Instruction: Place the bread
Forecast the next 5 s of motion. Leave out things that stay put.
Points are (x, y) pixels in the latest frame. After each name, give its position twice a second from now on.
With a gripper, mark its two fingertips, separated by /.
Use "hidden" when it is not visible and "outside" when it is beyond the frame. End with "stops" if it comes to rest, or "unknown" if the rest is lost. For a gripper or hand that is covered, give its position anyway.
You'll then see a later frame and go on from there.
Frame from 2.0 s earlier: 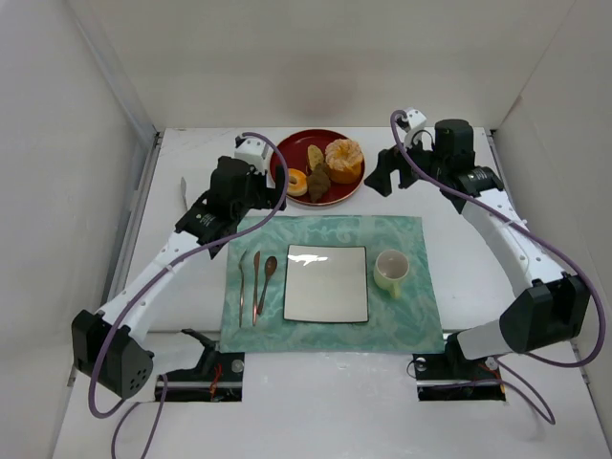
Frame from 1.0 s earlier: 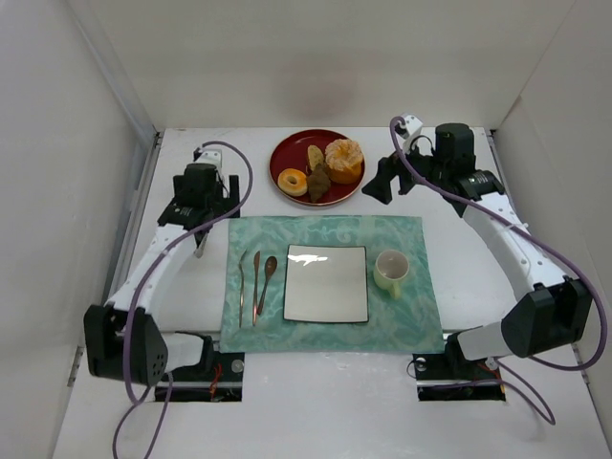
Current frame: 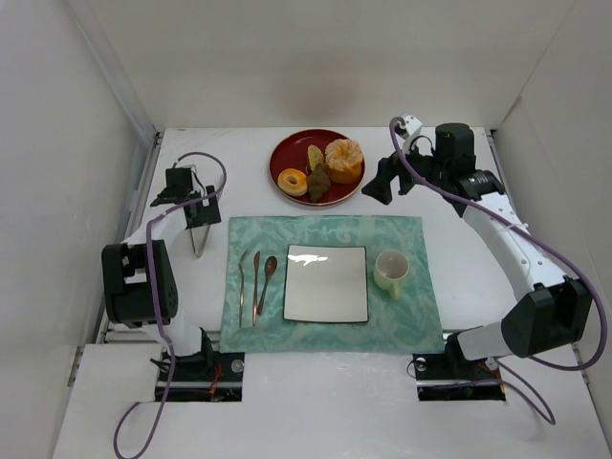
metal tongs: (201, 212) (201, 212) (201, 212) (203, 211) (204, 210) (202, 203) (203, 194) (229, 163) (275, 170) (300, 188) (292, 187)
robot's left gripper: (181, 226)/(214, 220) (186, 229)/(217, 224) (187, 232)/(217, 226) (191, 227)/(216, 223) (195, 226)/(213, 223) (193, 216)/(211, 213) (193, 207)/(211, 204) (211, 166)/(229, 165) (266, 188)/(282, 189) (284, 194)/(300, 198) (277, 196)/(294, 199)
robot's right gripper: (362, 189)/(382, 170) (362, 189)/(381, 170) (362, 189)/(381, 170) (362, 189)/(381, 170) (362, 189)/(381, 170) (362, 189)/(381, 170) (362, 190)/(381, 170) (362, 190)/(380, 170) (368, 186)/(389, 165) stops

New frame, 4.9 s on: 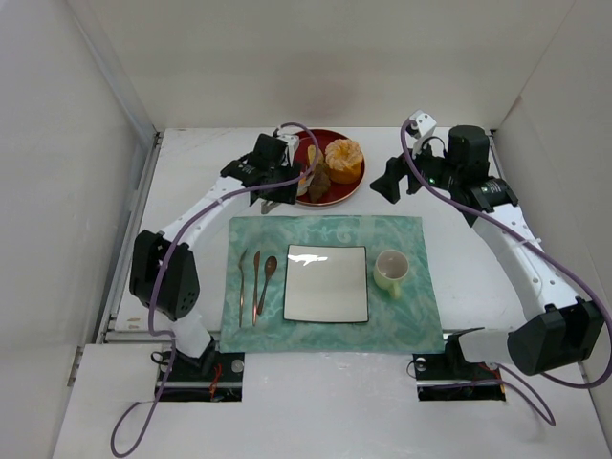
metal tongs: (292, 186) (295, 188) (296, 186) (300, 188) (301, 187) (304, 183) (323, 226) (312, 264) (321, 273) (317, 269) hidden
brown croissant: (318, 183) (320, 183) (320, 183) (319, 183) (318, 183) (321, 178) (352, 215) (339, 261) (341, 268) (335, 270) (335, 271)
robot's left gripper: (277, 194)/(294, 198) (281, 196)/(297, 200) (283, 193)/(299, 197) (288, 197)/(302, 201) (290, 196)/(302, 199) (292, 188)/(304, 192) (307, 234)/(319, 240) (299, 272)/(310, 278) (304, 277)/(318, 284) (300, 272)/(317, 281) (280, 253)/(297, 258)

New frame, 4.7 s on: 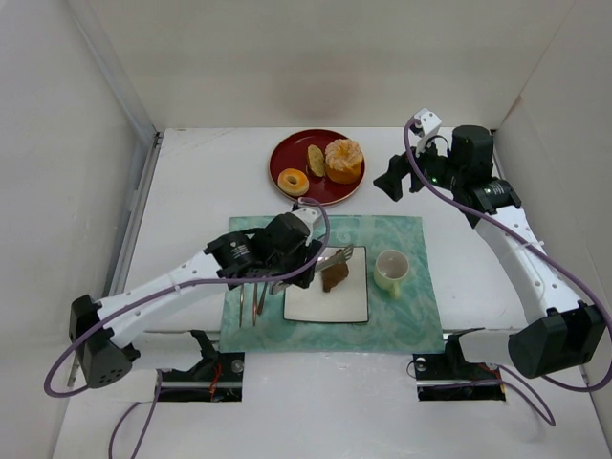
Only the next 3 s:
metal tongs: (314, 267) hidden hidden hidden (202, 217) stops
robot's left gripper: (295, 269)/(312, 277) (255, 228)/(274, 230) (191, 211)/(208, 208) (182, 224)/(198, 220) (189, 232)/(208, 229) (191, 236)/(215, 232) (189, 215)/(220, 209)

